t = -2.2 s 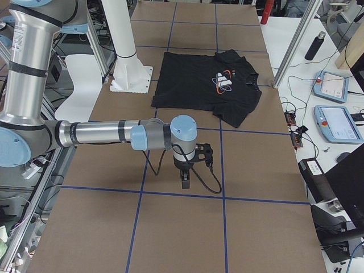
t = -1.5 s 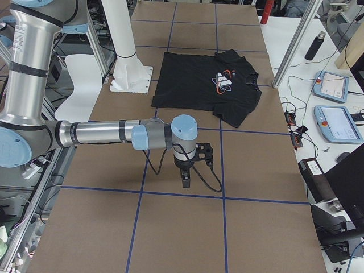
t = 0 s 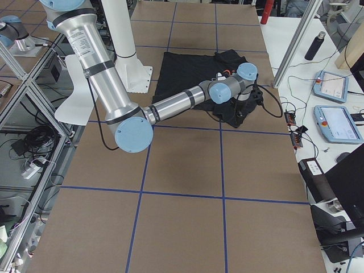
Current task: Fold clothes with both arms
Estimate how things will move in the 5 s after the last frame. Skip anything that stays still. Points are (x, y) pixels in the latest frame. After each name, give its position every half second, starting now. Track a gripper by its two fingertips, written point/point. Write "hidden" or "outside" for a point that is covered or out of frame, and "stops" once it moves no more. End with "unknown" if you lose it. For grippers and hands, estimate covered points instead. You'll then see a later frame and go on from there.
robot's right gripper: (231, 112)/(235, 125) (240, 111)/(243, 123) (239, 115)/(242, 127) (239, 119)/(241, 129) (238, 121)/(239, 128) (236, 121)/(237, 128) (235, 122)/(236, 127) (235, 124)/(235, 126) (235, 121)/(235, 122) (235, 103)/(235, 103) (232, 89)/(232, 90)

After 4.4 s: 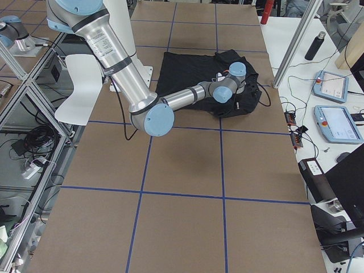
robot's left gripper: outside/(217, 3) outside/(217, 4) outside/(217, 4) (223, 1)/(218, 6) (229, 10)/(226, 15) (233, 25)/(232, 30) (234, 37)/(233, 42) (235, 44)/(235, 49) (234, 48)/(234, 51) stops
robot's right gripper: (236, 108)/(236, 109) (232, 92)/(232, 92) (232, 87)/(232, 88) (231, 86)/(232, 91) (235, 81)/(236, 91) (232, 92)/(235, 103) (228, 111)/(232, 123) (227, 115)/(232, 126) stops

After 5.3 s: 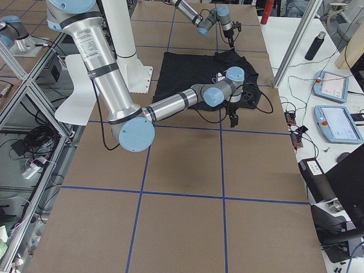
robot's left gripper: (233, 50)/(233, 51) (233, 50)/(233, 50) (233, 50)/(233, 50) (235, 51)/(235, 51) (233, 64)/(233, 64) (233, 66)/(233, 66) (234, 64)/(235, 66) (227, 53)/(227, 58) (209, 46)/(208, 50) (191, 45)/(189, 48) (176, 48)/(174, 52)
robot's right gripper: (227, 115)/(232, 126) (227, 114)/(232, 126) (227, 114)/(232, 126) (227, 114)/(232, 126) (227, 114)/(232, 126) (227, 114)/(232, 126) (227, 114)/(231, 125) (224, 105)/(227, 117) (204, 98)/(204, 109) (177, 98)/(176, 109) (164, 98)/(162, 109)

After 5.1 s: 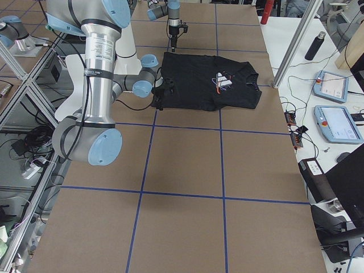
robot's left gripper: (175, 49)/(173, 53) (169, 50)/(167, 54) (167, 52)/(164, 56) (166, 54)/(165, 56) stops
robot's right gripper: (163, 98)/(161, 110) (160, 99)/(159, 110) (160, 99)/(159, 110) (160, 99)/(159, 110) (160, 98)/(158, 110) (158, 96)/(156, 107) (156, 98)/(154, 109) (154, 101)/(152, 109) (153, 103)/(152, 109) (153, 103)/(152, 108) (153, 105)/(153, 105)

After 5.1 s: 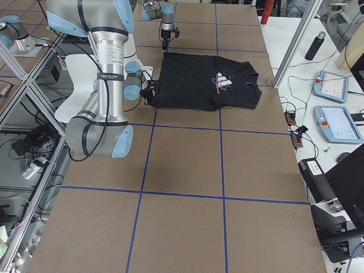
black T-shirt: (205, 82) (199, 79) (192, 76) (194, 77) (198, 79) (202, 79) (207, 80) (211, 80) stops
robot's left gripper: (165, 55)/(165, 55) (162, 51)/(162, 51) (155, 36)/(155, 36) (153, 32)/(153, 32) (177, 39)/(177, 39) (198, 39)/(198, 39) (209, 36)/(209, 36) (220, 40)/(220, 40) (228, 47)/(228, 47) (230, 51)/(230, 51) (230, 51)/(230, 51)
robot's right gripper: (153, 105)/(153, 105) (153, 97)/(153, 97) (145, 85)/(145, 85) (140, 79)/(140, 79) (164, 84)/(164, 84) (187, 84)/(187, 85) (206, 84)/(205, 84) (221, 87)/(221, 87) (230, 91)/(230, 91) (232, 98)/(232, 98) (233, 101)/(233, 101)

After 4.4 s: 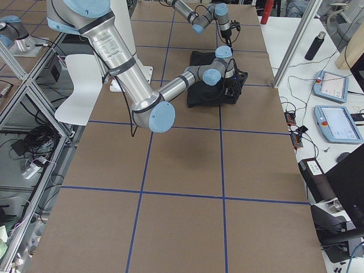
robot's left gripper: (230, 51)/(230, 51) (230, 51)/(230, 52) (230, 50)/(230, 51) (224, 41)/(223, 46) (212, 40)/(210, 44) (200, 48)/(198, 51) (197, 51)/(195, 54) (195, 53)/(193, 56) (194, 55)/(193, 56) (193, 55)/(193, 55) (200, 51)/(200, 51)
robot's right gripper: (232, 97)/(232, 97) (233, 100)/(233, 100) (234, 100)/(233, 102) (232, 93)/(229, 103) (222, 94)/(221, 106) (219, 93)/(217, 105) stops

